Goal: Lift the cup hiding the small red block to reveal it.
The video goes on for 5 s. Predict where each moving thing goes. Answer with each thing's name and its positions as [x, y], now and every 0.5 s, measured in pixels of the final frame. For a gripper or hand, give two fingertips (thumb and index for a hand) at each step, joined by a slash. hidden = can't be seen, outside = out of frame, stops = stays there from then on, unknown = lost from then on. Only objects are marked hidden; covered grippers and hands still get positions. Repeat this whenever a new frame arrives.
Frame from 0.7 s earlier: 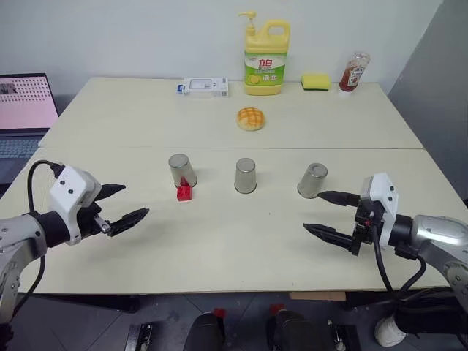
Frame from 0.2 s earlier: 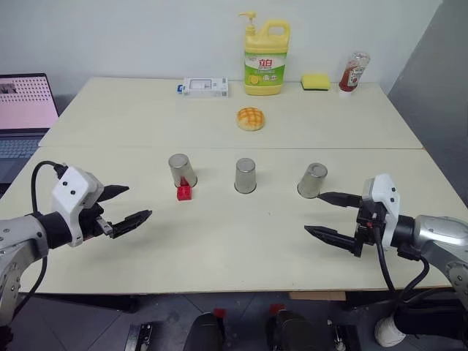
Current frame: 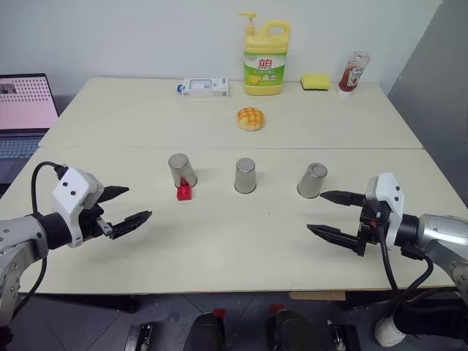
metal cup: [183, 170] [183, 170] [183, 170] [175, 173] [190, 184] [215, 182] [238, 178] [238, 178] [239, 177] [234, 177] [222, 177]
metal cup: [245, 175] [245, 175] [245, 175] [245, 175] [216, 158] [190, 163] [167, 173] stops
left gripper: [129, 189]/[152, 212] [129, 186]/[152, 210] [129, 184]/[152, 208] [129, 185]/[152, 208] [129, 185]/[151, 208] [148, 182]/[168, 207] [171, 178]/[188, 204] [213, 169]/[229, 190] [239, 168]/[252, 181] [232, 164]/[245, 174] [210, 152]/[229, 165]
right gripper: [320, 195]/[306, 225] [321, 196]/[308, 227] [322, 197]/[309, 228] [322, 197]/[309, 228] [323, 196]/[310, 228] [319, 190]/[305, 221] [315, 185]/[299, 214] [309, 188]/[294, 218] [309, 191]/[293, 220] stops
hand on the left: outside outside [307, 131]/[294, 126] [182, 182]/[162, 166] [214, 166]/[195, 154] [322, 149]/[304, 144] [433, 134]/[415, 136] outside outside outside outside
hand on the right: outside outside outside [374, 87]/[351, 95] [220, 162]/[200, 175] outside outside outside outside outside outside

